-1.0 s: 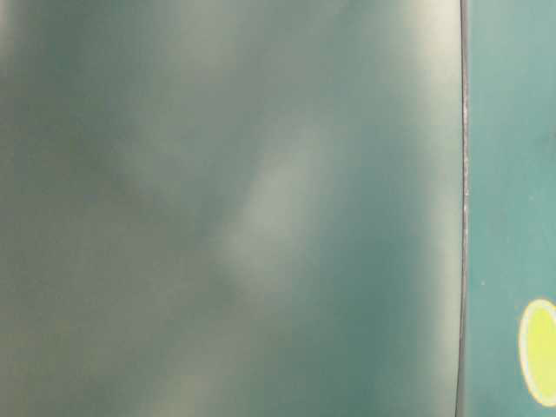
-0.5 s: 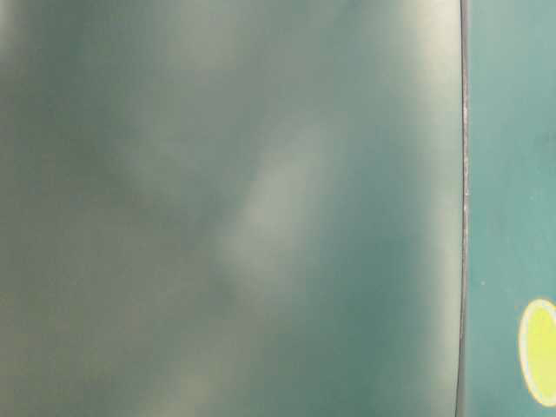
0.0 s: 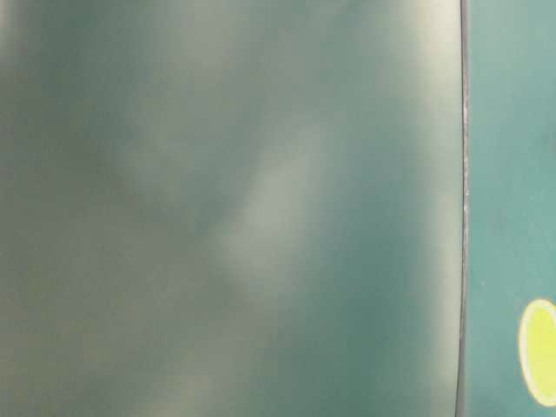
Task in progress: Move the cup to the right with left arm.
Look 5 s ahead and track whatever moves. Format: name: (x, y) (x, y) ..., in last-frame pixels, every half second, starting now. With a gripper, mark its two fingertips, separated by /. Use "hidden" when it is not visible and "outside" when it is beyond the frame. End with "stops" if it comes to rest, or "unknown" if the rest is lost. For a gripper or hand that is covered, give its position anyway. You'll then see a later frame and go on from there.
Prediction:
yellow-orange plastic cup: (546, 353) (546, 353) (546, 353) (546, 353) (546, 353) (545, 340) (544, 306) (544, 291) (547, 315) (548, 318) (550, 321)
black robot gripper: outside outside outside outside (551, 382)/(554, 415) (552, 368)/(554, 399) (554, 337)/(554, 362) (554, 322)/(554, 347) (554, 340)/(554, 371) (554, 341)/(554, 373) (554, 334)/(554, 364)

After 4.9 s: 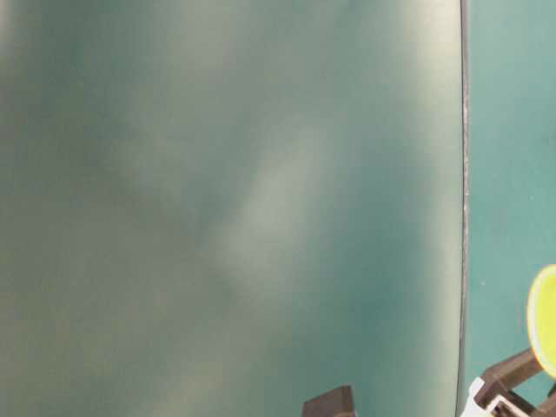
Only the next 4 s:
yellow-orange plastic cup: (550, 321) (551, 323) (550, 321) (517, 284) (484, 245) (494, 122) (504, 2) hidden hidden
black robot gripper: (554, 335)/(554, 365) (554, 328)/(554, 357) (554, 309)/(554, 330) (510, 273)/(537, 278) (466, 238)/(520, 228) outside outside outside outside

